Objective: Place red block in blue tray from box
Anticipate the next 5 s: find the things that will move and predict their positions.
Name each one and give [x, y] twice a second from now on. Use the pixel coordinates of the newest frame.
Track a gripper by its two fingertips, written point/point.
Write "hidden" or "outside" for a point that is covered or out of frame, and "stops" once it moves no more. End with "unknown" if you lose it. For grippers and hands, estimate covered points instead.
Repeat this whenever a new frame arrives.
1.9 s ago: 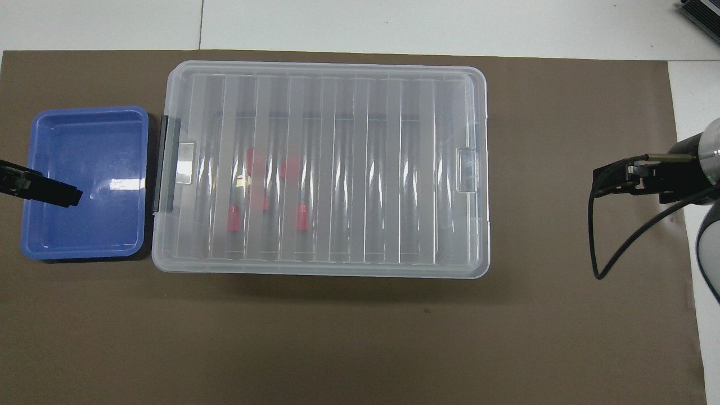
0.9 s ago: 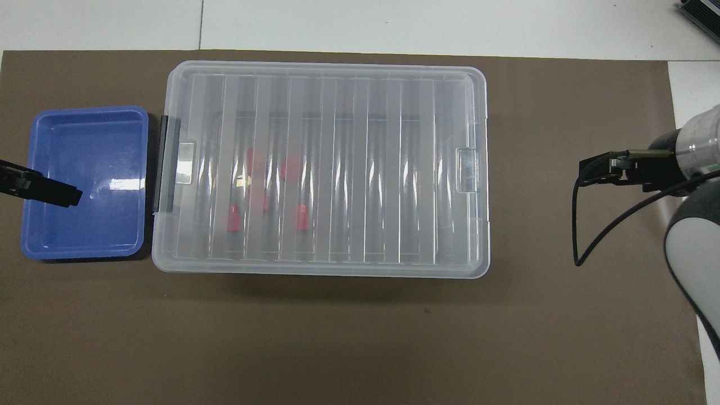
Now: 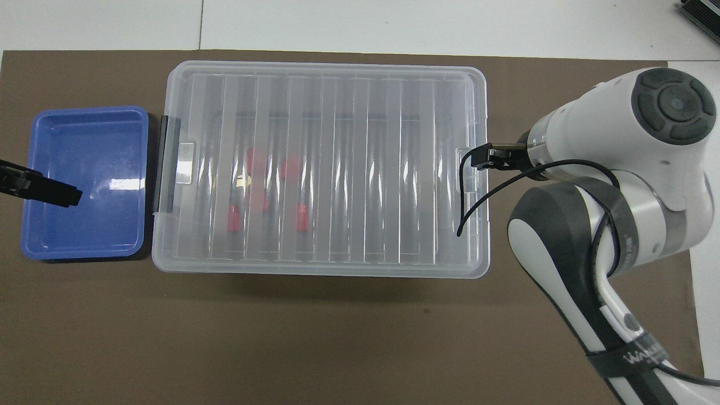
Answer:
clear plastic lid: [324, 169] [324, 169] [324, 169] [353, 169] [393, 170] [430, 171] [455, 172] stops
robot's left gripper: [72, 196]/[12, 178] [72, 196]/[12, 178] [72, 196]/[12, 178] [72, 196]/[12, 178] [72, 196]/[12, 178] [72, 196]/[12, 178] [73, 203]/[13, 185] [82, 183]/[17, 185] [185, 163]/[130, 176] [238, 150]/[191, 163] [256, 165]/[215, 178]
robot's right gripper: [532, 169]/[483, 164] [524, 170]/[477, 165] [527, 175]/[480, 170] [552, 168]/[506, 168] [587, 164]/[542, 172] [621, 161]/[578, 176] [644, 161]/[603, 180] [645, 161]/[605, 179] [666, 171]/[618, 184] [641, 183]/[585, 184] [673, 187]/[610, 184]

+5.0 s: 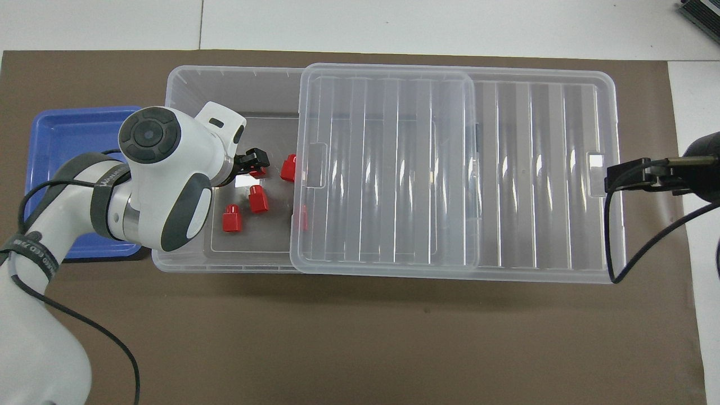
clear plastic lid: [459, 172] [459, 172] [459, 172] [459, 172] [459, 172] [459, 172] [459, 172] [459, 172] [459, 172] [454, 171] [437, 171]
red block: [258, 199] [258, 199] [258, 199] hidden hidden [258, 194] [232, 180] [138, 169] [77, 167] [66, 175] [71, 181]
robot's left gripper: [256, 165]/[216, 179] [267, 183]/[230, 198] [276, 189]/[240, 205] [280, 196]/[245, 211] [274, 198]/[253, 208] [268, 195]/[255, 201] [247, 178]/[232, 185] [153, 170]/[133, 173] [78, 170]/[59, 171] [80, 186]/[63, 187] [79, 191]/[62, 192]
robot's right gripper: [673, 188]/[610, 185] [682, 195]/[618, 191] [682, 195]/[618, 191] [682, 195]/[618, 191] [682, 195]/[618, 191] [683, 187]/[619, 183] [692, 180]/[642, 173] [670, 163]/[668, 163] [642, 158]/[642, 158] [625, 158]/[624, 158] [600, 156]/[599, 156]

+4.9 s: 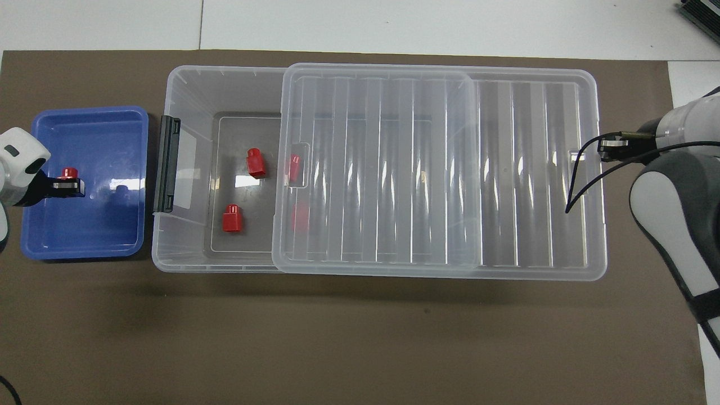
clear plastic lid: [440, 171] [409, 170] [368, 169] [352, 169] [342, 169] [341, 169] [341, 169] [334, 169] [326, 169] stops
red block: [69, 181] [91, 181] [98, 182] stops
robot's left gripper: [78, 190]/[62, 191] [99, 188]/[84, 189] [106, 189]/[91, 189] [106, 188]/[92, 189] [116, 188]/[80, 190] [90, 176]/[49, 176] [60, 188]/[3, 187] [65, 203]/[4, 197] [105, 208]/[47, 196] [92, 210]/[30, 198] [94, 211]/[32, 198]
robot's right gripper: [603, 156]/[603, 156] [573, 155]/[573, 155] [535, 159]/[534, 159] [511, 163]/[511, 163] [509, 163]/[509, 163] [508, 161]/[508, 161] [515, 163]/[514, 163] [501, 166]/[501, 166] [494, 167]/[494, 167] [498, 166]/[497, 166] [561, 168]/[549, 167]

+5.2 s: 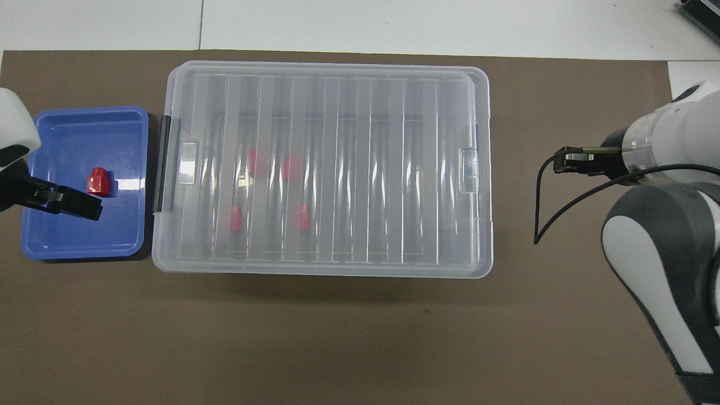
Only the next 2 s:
robot's right gripper: [586, 169]/[558, 167] [670, 178]/[609, 169] [682, 191]/[618, 182] [678, 194]/[615, 185] [675, 195]/[611, 186]

